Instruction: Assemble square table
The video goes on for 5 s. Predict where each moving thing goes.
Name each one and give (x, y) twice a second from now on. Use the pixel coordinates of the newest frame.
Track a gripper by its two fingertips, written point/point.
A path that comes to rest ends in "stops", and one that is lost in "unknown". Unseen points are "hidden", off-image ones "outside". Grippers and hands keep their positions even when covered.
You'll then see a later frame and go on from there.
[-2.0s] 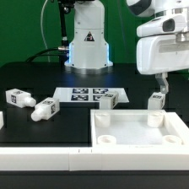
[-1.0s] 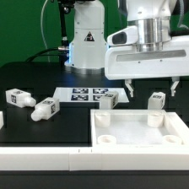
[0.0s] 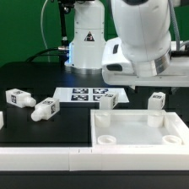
white table leg: (157, 101) (157, 101) (157, 101) (157, 101) (156, 99) (155, 84) (158, 72) (165, 81) (171, 88) (178, 92) (176, 95)
gripper: (139, 92)/(168, 92) (140, 93)/(168, 95) (141, 98)/(168, 101) (144, 99)/(170, 103) (150, 100)/(162, 102) (144, 78)/(157, 78) (149, 67)/(163, 66) (158, 73)/(175, 70) (157, 78)/(175, 76) (169, 78)/(186, 76) (167, 81)/(184, 80)

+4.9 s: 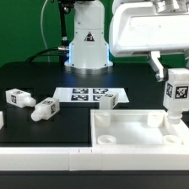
white table leg: (177, 94) (174, 98) (176, 110) (180, 114) (179, 115) (177, 114) (176, 118) (174, 122) stops
gripper: (167, 80)/(184, 79) (164, 84)/(181, 83) (167, 95)/(183, 94) (171, 99)/(187, 98) (170, 100)/(186, 99) (168, 98)/(183, 97) (166, 104)/(182, 103) (165, 109)/(180, 108) (159, 108)/outside (154, 109)/outside (158, 112)/outside

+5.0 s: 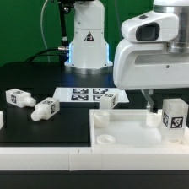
gripper: (158, 112)/outside (167, 111)/(185, 113) (169, 110)/(182, 114) (169, 110)/(178, 115) (159, 111)/outside (160, 114)/outside (167, 113)/(185, 115) (174, 113)/(184, 118) (173, 112)/(187, 115) (160, 112)/outside (157, 116)/outside

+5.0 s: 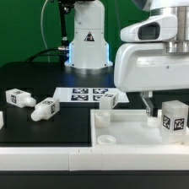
gripper: (157, 116)/outside (167, 116)/(184, 116) (172, 113)/(185, 118) (173, 114)/(182, 120) (159, 113)/outside (159, 115)/outside (166, 113)/outside (169, 112)/(185, 116) (174, 112)/(182, 118) (179, 112)/(180, 118) (180, 112)/(180, 118)

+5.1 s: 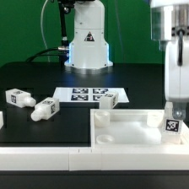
gripper: (179, 105)/(180, 114) (175, 82)/(177, 90) (167, 81)/(174, 89) (147, 80)/(167, 87) (127, 87)/(154, 92) (108, 90)/(137, 94) (92, 85)/(119, 89) (88, 82)/(112, 87) (94, 84)/(121, 87) (96, 88)/(120, 90) (96, 90)/(120, 93)

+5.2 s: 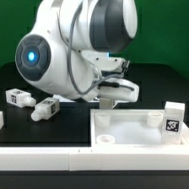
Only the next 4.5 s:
white table leg: (109, 101) (107, 100) (107, 94) (108, 84) (109, 79) (106, 85) (111, 91) (110, 100) (108, 109) (107, 115)
gripper: (94, 94)/(118, 97) (96, 97)/(115, 100) (101, 89)/(112, 90) (104, 75)/(116, 74) (102, 74)/(117, 72) (97, 81)/(113, 80) (104, 85)/(121, 85) (97, 93)/(114, 93) (99, 104)/(116, 104) (100, 107)/(117, 108)

